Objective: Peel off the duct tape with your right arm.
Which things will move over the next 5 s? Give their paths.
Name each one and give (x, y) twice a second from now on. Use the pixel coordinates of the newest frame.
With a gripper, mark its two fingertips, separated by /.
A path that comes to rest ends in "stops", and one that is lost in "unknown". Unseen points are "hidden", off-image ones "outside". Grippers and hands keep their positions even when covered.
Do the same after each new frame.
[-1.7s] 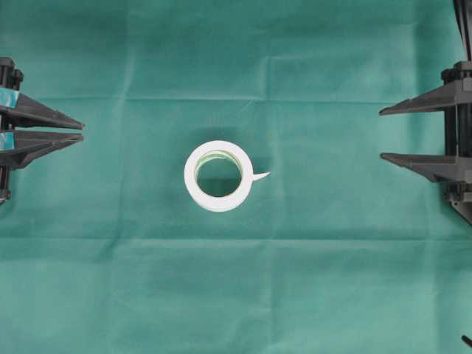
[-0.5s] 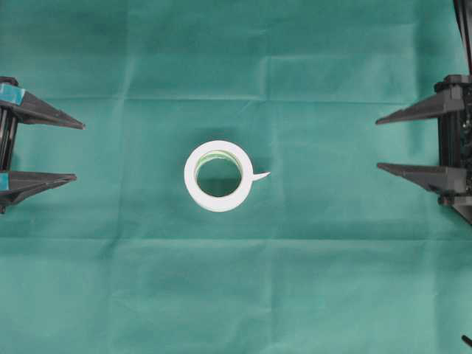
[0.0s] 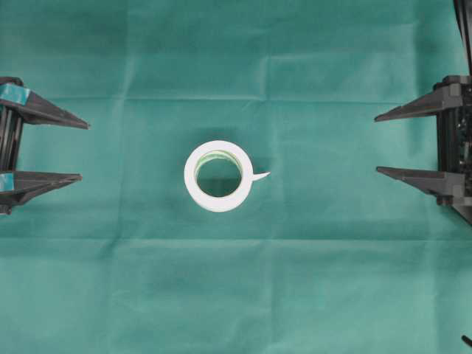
left gripper: (90, 126)/(82, 177) (145, 133)/(139, 183) (201, 140)/(197, 190) (217, 152)/(212, 203) (217, 164)/(211, 215) (218, 171)/(212, 222) (223, 178)/(218, 227) (224, 182)/(219, 229) (223, 179)/(219, 225) (222, 177)/(219, 220) (223, 179)/(220, 217)
right gripper: (374, 119)/(376, 169) (373, 120)/(375, 169) (371, 120)/(373, 170) (371, 120)/(373, 170) (371, 120)/(373, 170) (369, 121)/(371, 170) (365, 123)/(367, 172) (364, 125)/(366, 172) (362, 127)/(364, 174) (360, 129)/(362, 176) (356, 131)/(358, 177)

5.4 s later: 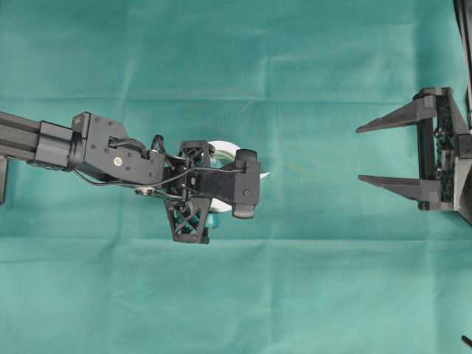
white tape roll: (218, 176) (216, 174) (218, 173) (216, 165) stops
left gripper: (223, 184)/(221, 211) (223, 195)/(222, 205) (224, 196)/(222, 207) (223, 191)/(221, 202) stops
right gripper: (356, 131)/(358, 177) (355, 132)/(357, 178) (353, 134)/(355, 180) (346, 137)/(348, 182) (327, 138)/(329, 183) (282, 140)/(284, 185) (270, 139)/(272, 185) (263, 132)/(265, 178) (261, 126)/(263, 172) (258, 133)/(260, 174) (260, 147)/(260, 163)

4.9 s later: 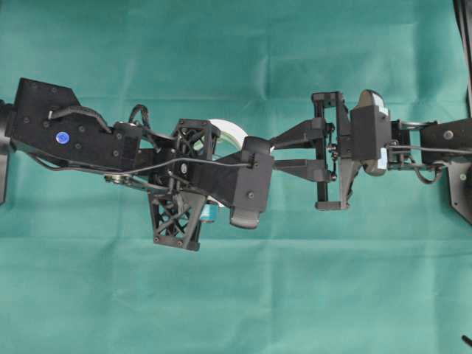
white tape roll: (217, 164) (217, 163) (216, 162) (213, 169) (214, 198) (228, 227) (256, 245) (270, 272) (273, 281) (276, 289) (277, 296)
left gripper: (224, 191)/(222, 202) (225, 190)/(223, 201) (225, 190)/(222, 201) (223, 199)/(220, 210) (219, 229)/(215, 239) (226, 259)/(220, 268) (242, 277)/(236, 287) (249, 302)/(243, 311) (254, 310)/(245, 321) (258, 318)/(248, 331) (261, 324)/(249, 339)
right gripper: (260, 145)/(260, 163) (260, 153)/(260, 161) (261, 155)/(261, 161) (261, 152)/(261, 157) (258, 140)/(259, 144) (255, 131)/(256, 136) (238, 123)/(239, 128) (227, 119)/(228, 124) (225, 118)/(226, 123) stops

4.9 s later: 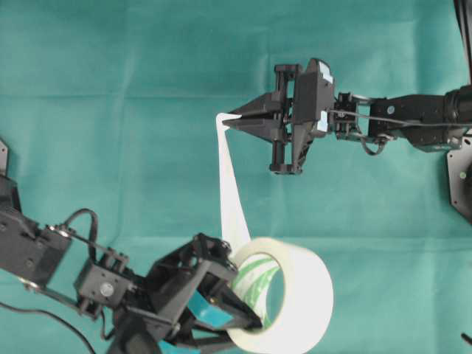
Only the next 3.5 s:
white tape roll: (278, 296) (272, 295) (266, 294) (256, 289) (238, 279) (221, 270) (205, 263) (196, 260)
left gripper: (262, 325)/(250, 339) (256, 323)/(244, 338) (250, 322)/(239, 336) (239, 317)/(229, 330) (222, 306)/(213, 318) (205, 295)/(197, 306) (190, 290)/(183, 300) (181, 289)/(175, 299)
right gripper: (222, 117)/(223, 122) (223, 116)/(224, 121) (225, 114)/(226, 120) (228, 114)/(228, 120) (233, 117)/(233, 122) (238, 119)/(238, 124) (241, 122)/(241, 126) (242, 123)/(242, 128)

